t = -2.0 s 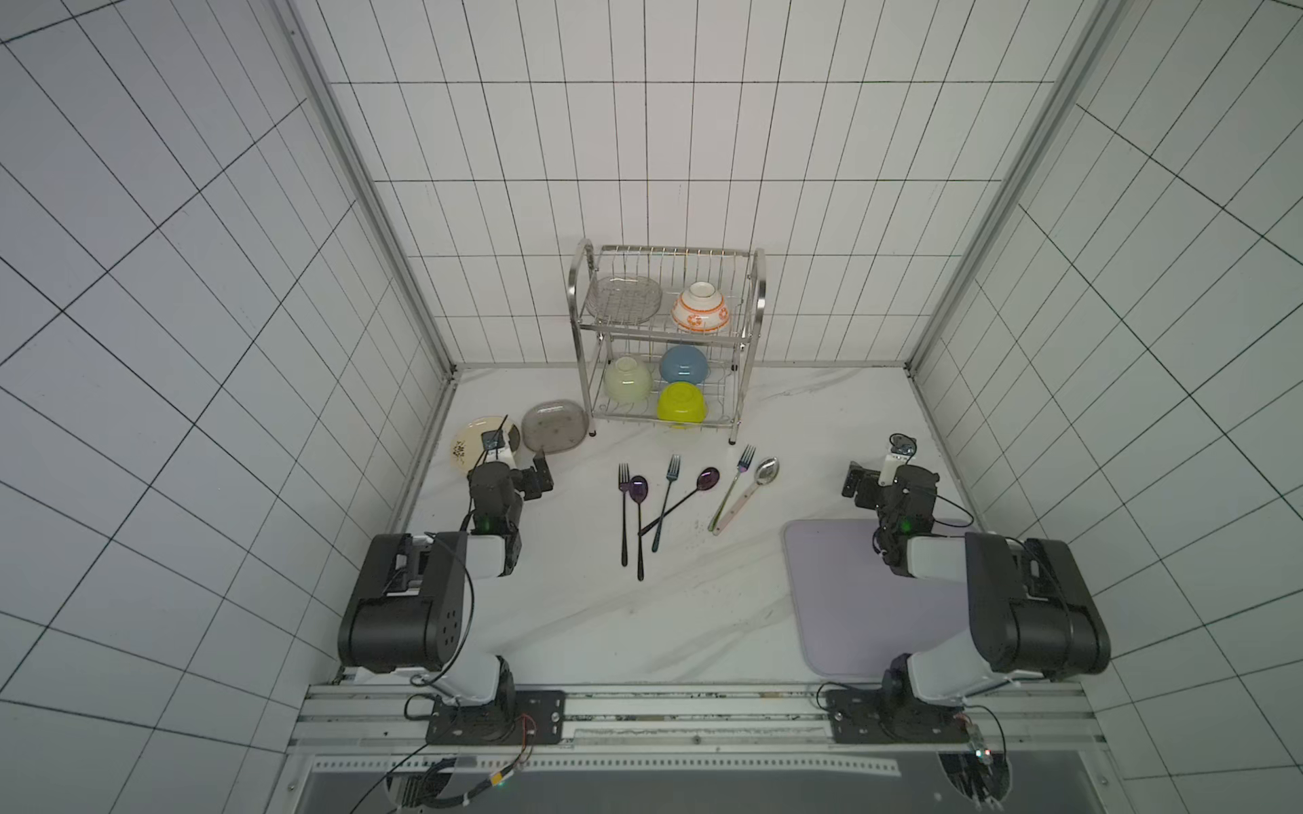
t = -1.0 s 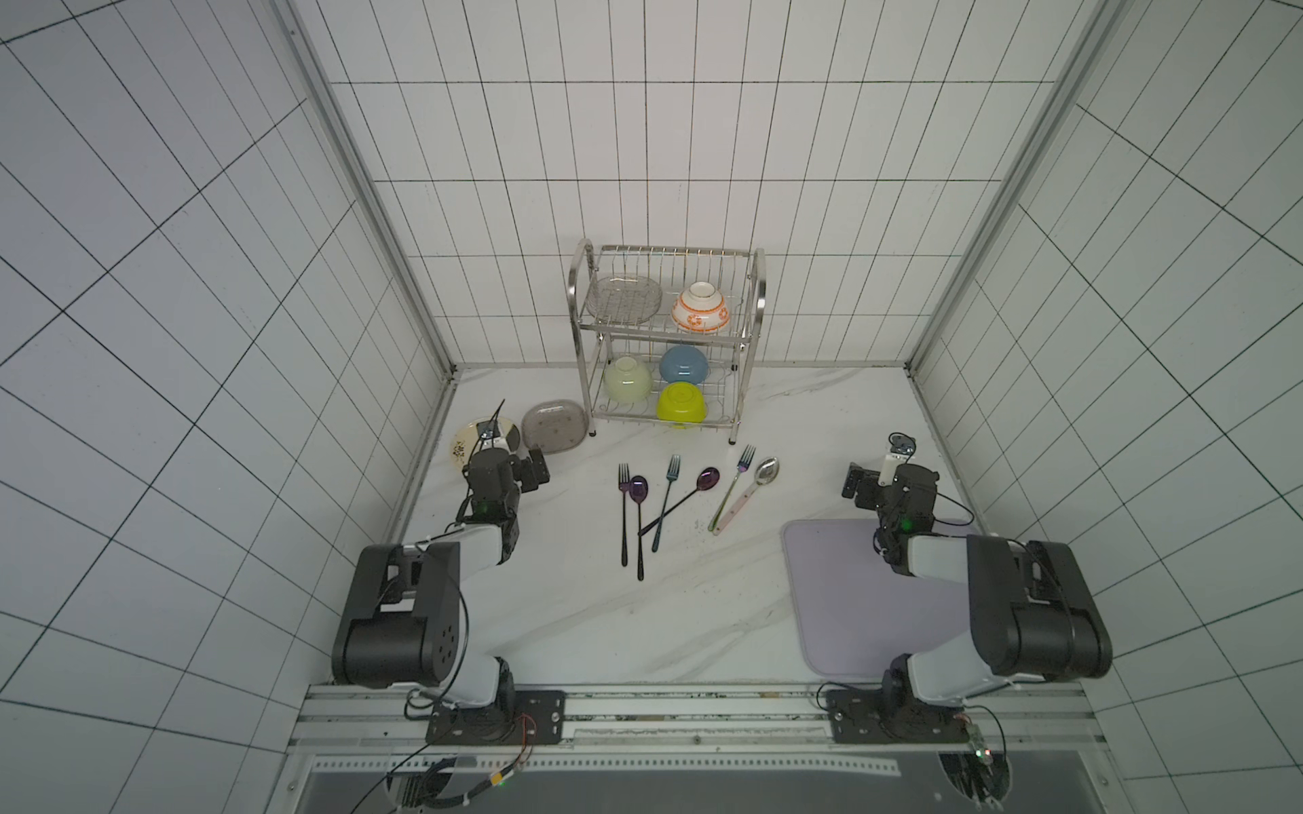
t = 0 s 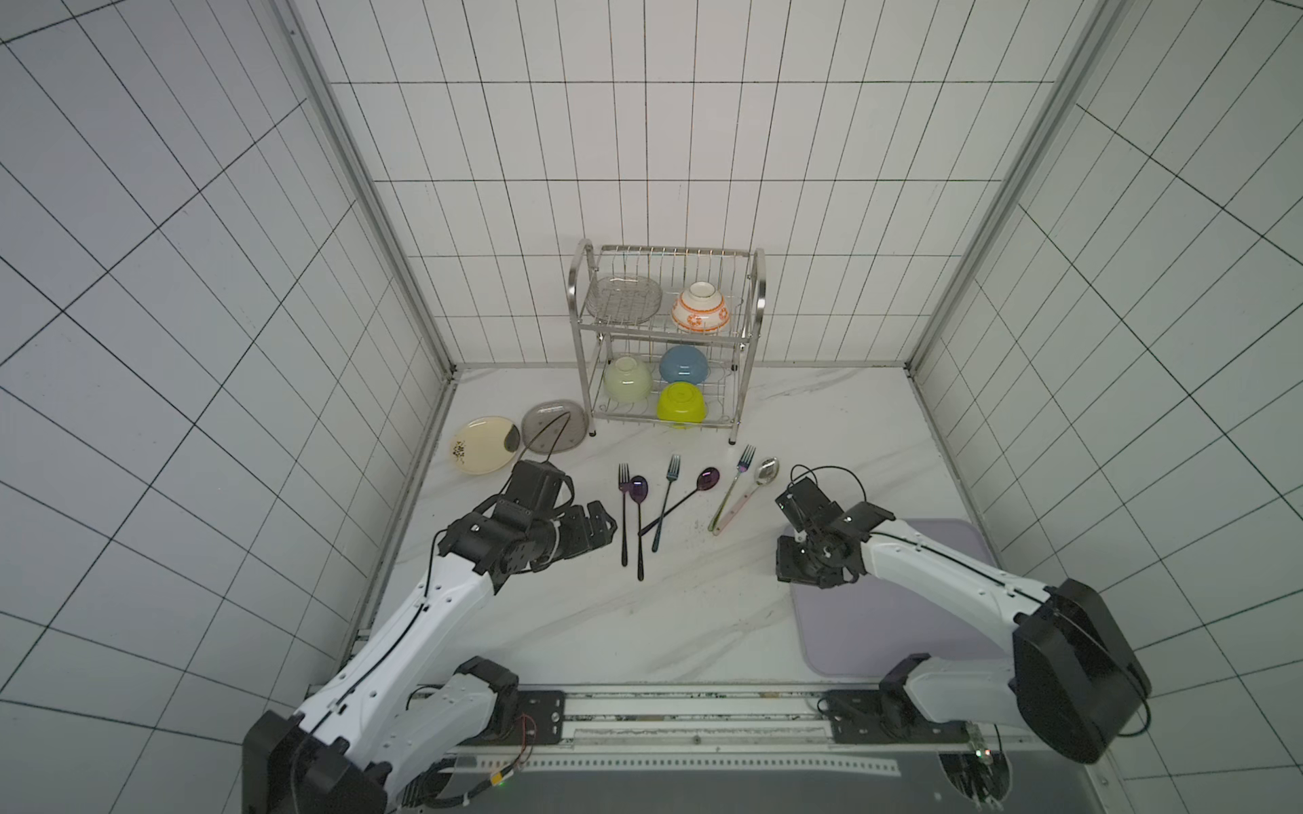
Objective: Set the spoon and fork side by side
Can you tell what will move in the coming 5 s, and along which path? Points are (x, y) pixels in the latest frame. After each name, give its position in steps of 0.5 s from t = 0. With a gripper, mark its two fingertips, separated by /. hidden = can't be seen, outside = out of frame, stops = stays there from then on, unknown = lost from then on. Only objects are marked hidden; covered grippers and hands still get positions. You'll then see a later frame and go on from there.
lavender plastic tray: (898, 596) (898, 596) (851, 594) (823, 595) (794, 596) (771, 597) (767, 598) (752, 603) (733, 608) (717, 610) (704, 606)
left gripper: (597, 503)/(615, 531) (588, 515)/(607, 541) (580, 513)/(599, 537) (592, 515)/(608, 543) (603, 517)/(617, 549) (611, 518)/(623, 553) (602, 514)/(614, 547) (594, 513)/(606, 545) (594, 522)/(606, 553) (600, 537)/(611, 564) (605, 547)/(615, 572)
right gripper: (780, 541)/(780, 578) (778, 547)/(776, 578) (729, 547)/(729, 572) (772, 529)/(767, 555) (815, 510)/(804, 538) (848, 496)/(833, 525) (844, 501)/(826, 525) (831, 503)/(809, 524) (815, 519)/(803, 540) (804, 547)/(807, 569) (794, 568)/(808, 588)

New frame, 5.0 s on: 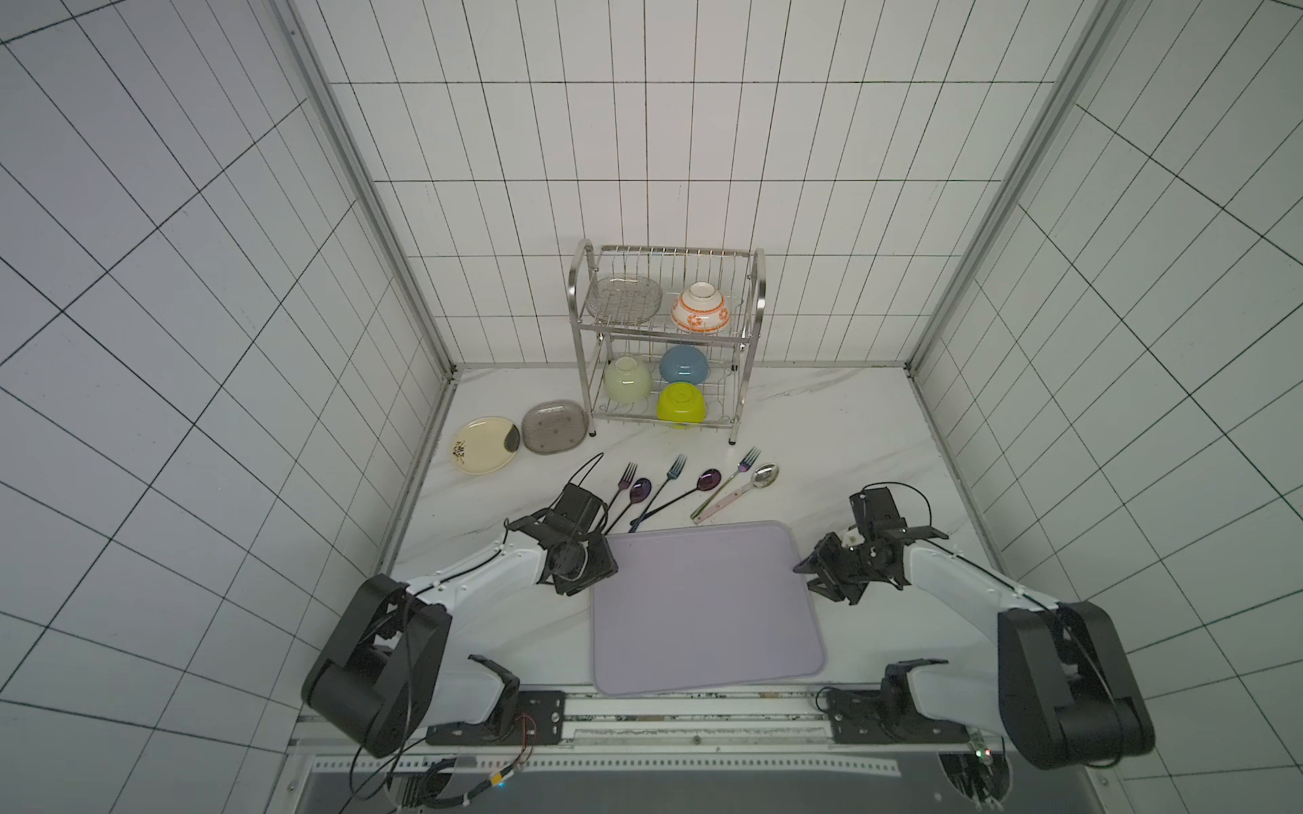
purple fork: (611, 503) (607, 503) (607, 503) (607, 503) (607, 503) (605, 503) (595, 503) (587, 518) (619, 577) (605, 595) (606, 593)
left gripper: (605, 547)/(615, 572) (606, 528)/(616, 553) (603, 511)/(613, 539) (606, 498)/(618, 510) (609, 489)/(623, 488) (607, 490)/(620, 492) (594, 491)/(602, 492) (585, 507)/(593, 507) (615, 571)/(625, 571) (601, 591)/(611, 591) (602, 591)/(610, 591)
right gripper: (794, 568)/(808, 588) (795, 557)/(811, 576) (802, 574)/(822, 598) (803, 563)/(822, 579) (803, 554)/(822, 564) (800, 557)/(818, 565) (798, 556)/(816, 564) (796, 559)/(814, 567) stops

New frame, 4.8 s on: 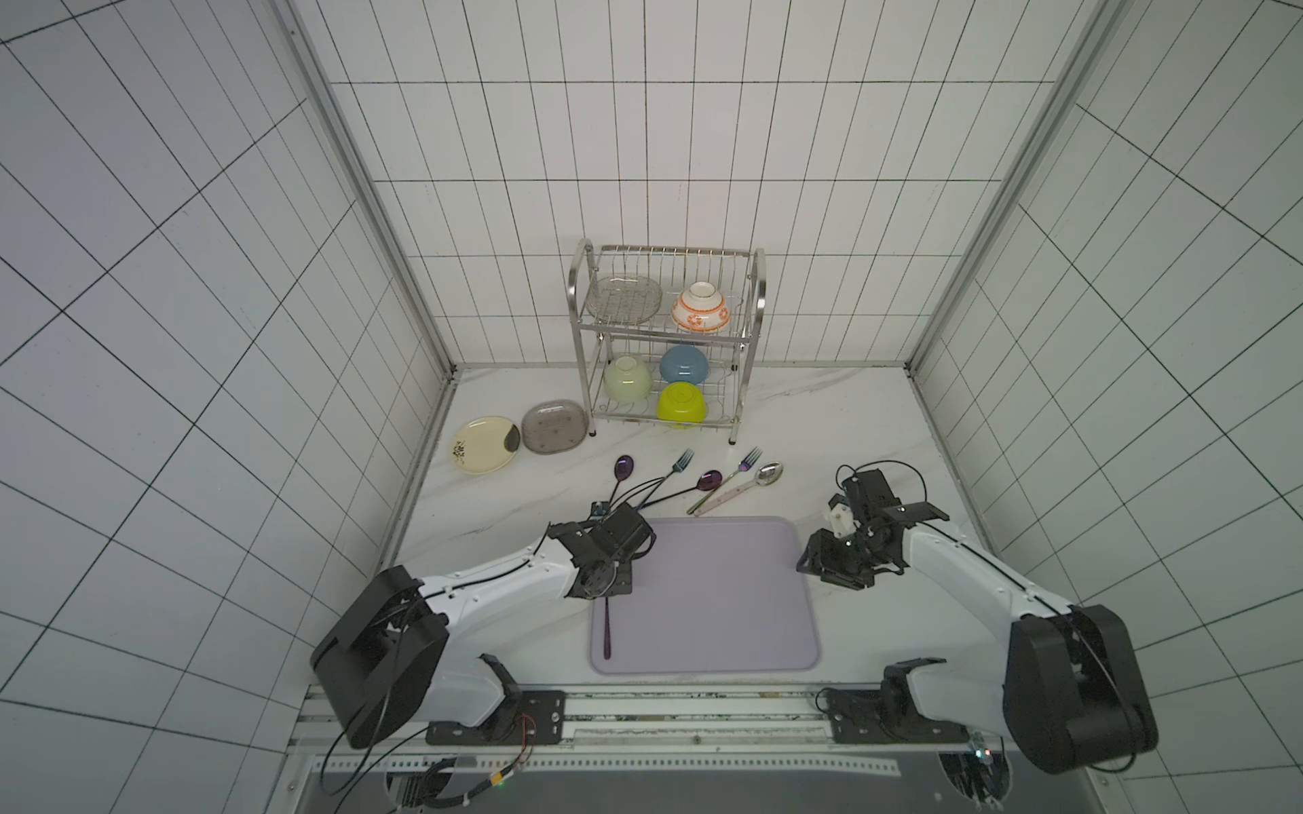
dark purple spoon: (613, 495) (613, 495) (613, 495) (613, 495) (613, 495) (611, 495) (608, 493) (586, 502) (567, 514) (614, 577) (626, 593)
left gripper: (603, 588)/(611, 588) (601, 594)/(609, 594) (599, 596)/(611, 596) (594, 538)/(611, 538) (598, 501)/(616, 502) (606, 486)/(621, 488) (605, 484)/(614, 485) (584, 491)/(592, 491) (564, 504)/(572, 504) (610, 567)/(618, 567) (622, 584)/(631, 584)

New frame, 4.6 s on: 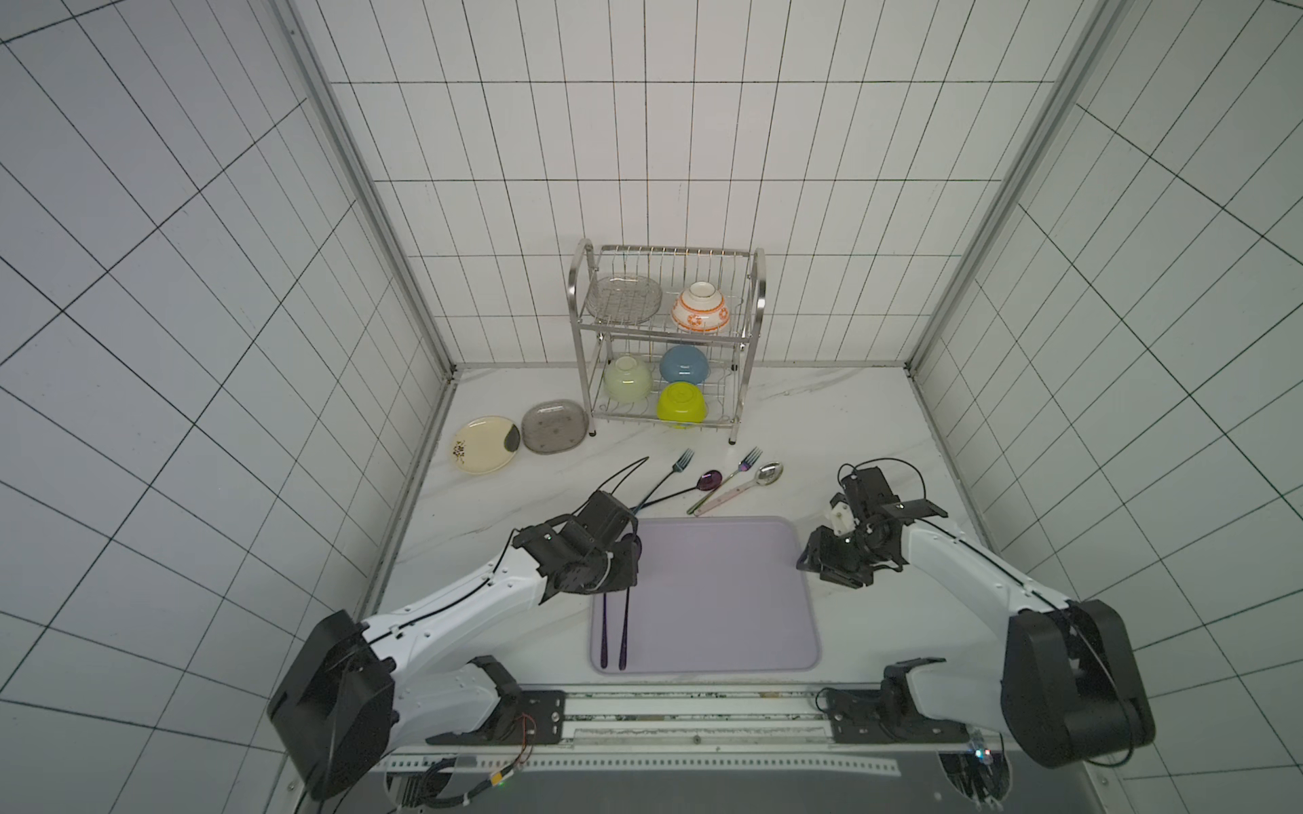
left gripper: (623, 582)/(631, 582) (622, 584)/(630, 584) (621, 587)/(630, 587) (621, 588)/(629, 588) (621, 588)/(631, 588) (619, 588)/(635, 588) (635, 536)/(651, 540) (650, 485)/(667, 492) stops

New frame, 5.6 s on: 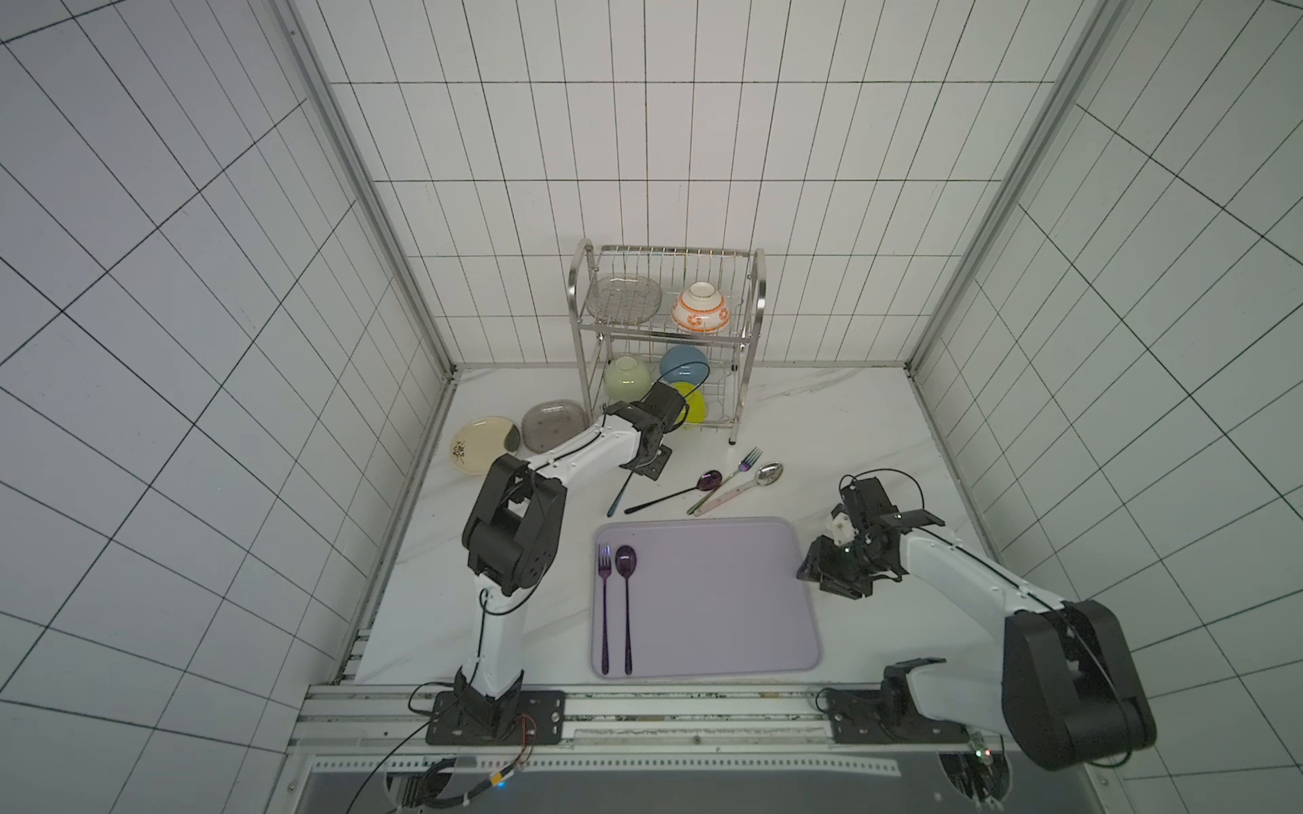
blue fork: (631, 472) (636, 515) (683, 582) (686, 594) stops
magenta spoon: (682, 490) (682, 490) (682, 490) (682, 490) (682, 490) (682, 490) (682, 490) (682, 490) (679, 489) (661, 485) (629, 478)
left gripper: (631, 466)/(639, 470) (634, 509)/(642, 511) (678, 578)/(687, 578) (682, 591)/(690, 591) (679, 593)/(692, 593) (670, 561)/(688, 561) (663, 511)/(679, 518) (674, 491)/(685, 502) (676, 486)/(683, 495) (659, 481)/(666, 486) (627, 473)/(635, 478)

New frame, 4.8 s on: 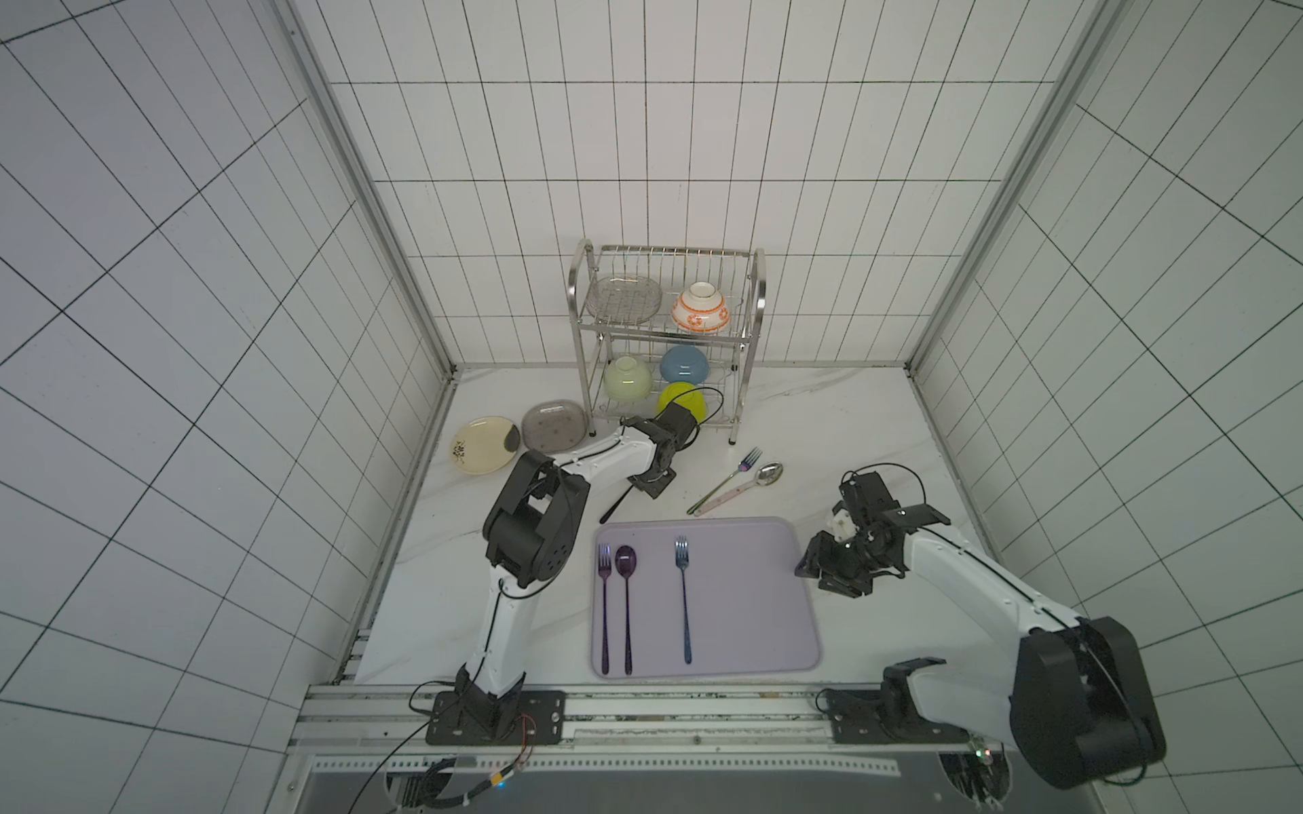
magenta spoon: (635, 482) (617, 470) (711, 578) (706, 596) stops
left gripper: (633, 478)/(641, 482) (615, 464)/(623, 468) (706, 576)/(715, 576) (702, 596)/(711, 596) (702, 598)/(713, 598) (685, 589)/(697, 592) (641, 566)/(654, 576) (597, 543)/(610, 561) (569, 529)/(583, 553) stops
right gripper: (794, 572)/(812, 580) (794, 570)/(812, 580) (798, 572)/(816, 584) (804, 582)/(822, 594) (804, 582)/(822, 594) (794, 578)/(811, 593) (770, 567)/(781, 589) (746, 556)/(751, 586) (731, 526)/(738, 557) (731, 466)/(749, 488) (724, 459)/(744, 480)

